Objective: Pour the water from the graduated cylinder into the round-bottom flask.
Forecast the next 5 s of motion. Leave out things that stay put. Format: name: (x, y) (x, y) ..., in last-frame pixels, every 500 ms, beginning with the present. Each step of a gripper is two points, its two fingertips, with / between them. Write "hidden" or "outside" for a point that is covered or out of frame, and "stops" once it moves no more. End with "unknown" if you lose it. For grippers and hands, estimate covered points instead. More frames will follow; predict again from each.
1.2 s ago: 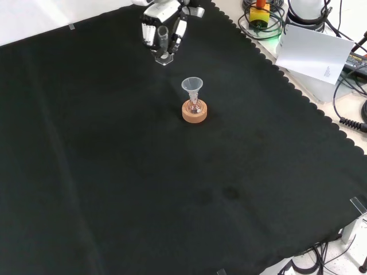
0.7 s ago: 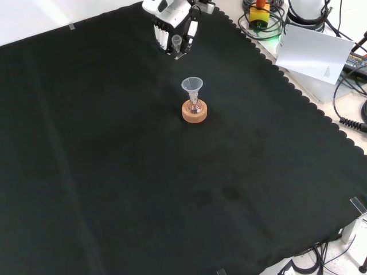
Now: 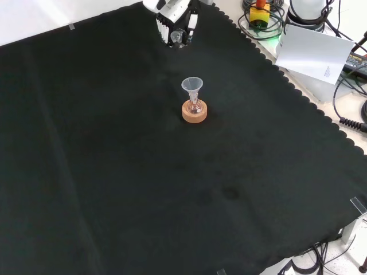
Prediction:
clear graduated cylinder: (177, 38) (182, 43) (187, 48) (189, 52) (190, 55) (190, 57) stops
robot gripper: (171, 45)/(185, 43) (176, 49)/(190, 47) (181, 53)/(194, 50) (182, 56)/(195, 53) (183, 58)/(196, 55) stops

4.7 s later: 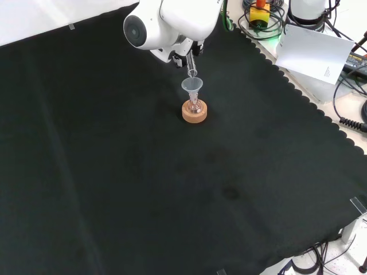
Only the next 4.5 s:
clear graduated cylinder: (190, 58) (190, 60) (191, 62) (191, 61) (191, 60) (191, 59) (190, 58) (190, 58) (187, 55) (179, 46)
robot gripper: (183, 58)/(196, 54) (183, 59)/(196, 56) (184, 60)/(197, 57) (184, 60)/(197, 56) (184, 58)/(197, 55) (184, 56)/(197, 53) (183, 56)/(196, 52) (183, 56)/(196, 53) (180, 56)/(194, 53) (173, 50)/(186, 48)

